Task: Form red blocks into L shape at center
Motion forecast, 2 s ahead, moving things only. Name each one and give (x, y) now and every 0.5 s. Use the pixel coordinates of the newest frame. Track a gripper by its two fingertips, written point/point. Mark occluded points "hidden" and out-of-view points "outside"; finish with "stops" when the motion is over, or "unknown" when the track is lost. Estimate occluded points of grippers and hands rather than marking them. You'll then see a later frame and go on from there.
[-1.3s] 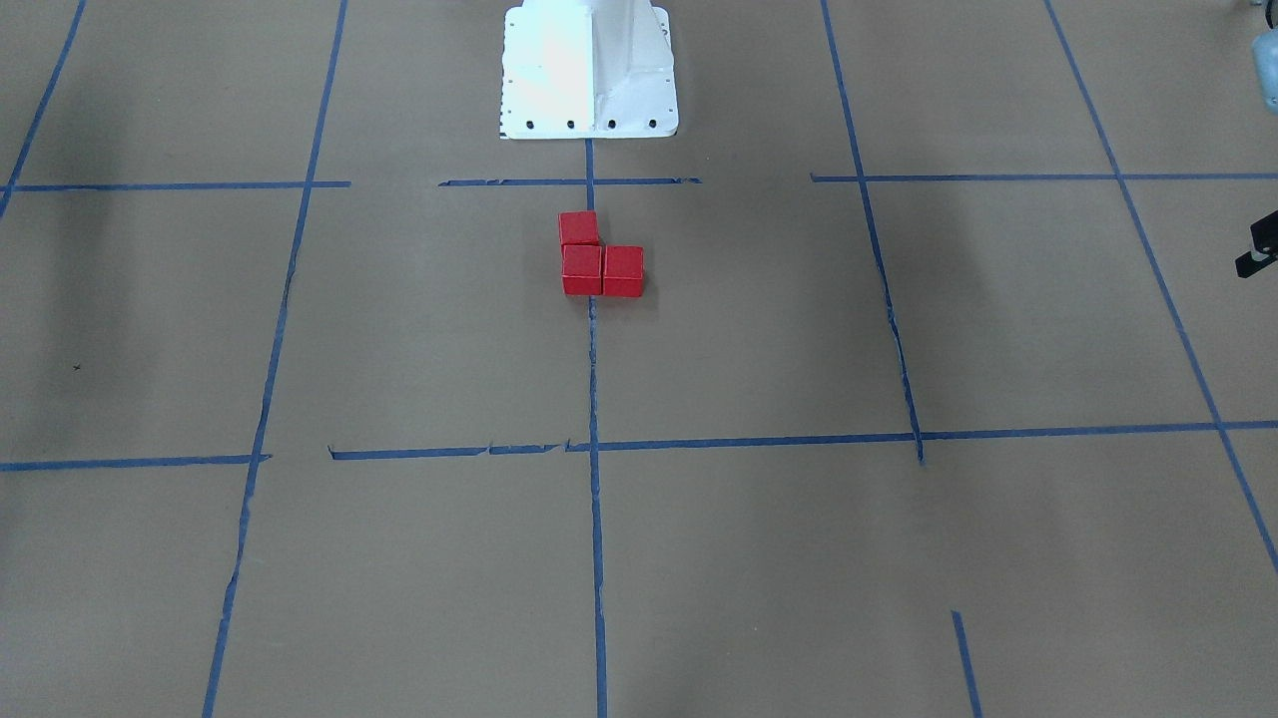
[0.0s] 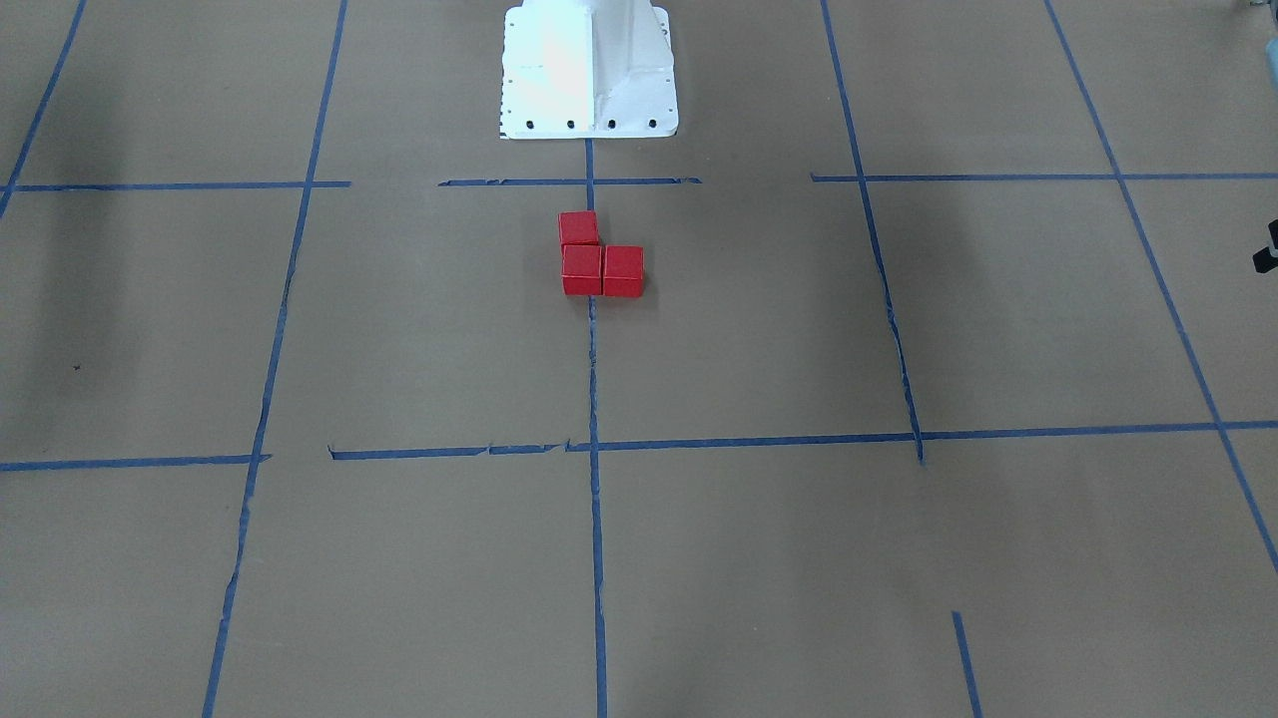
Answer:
robot's left gripper: outside/(1260, 265) outside outside stops

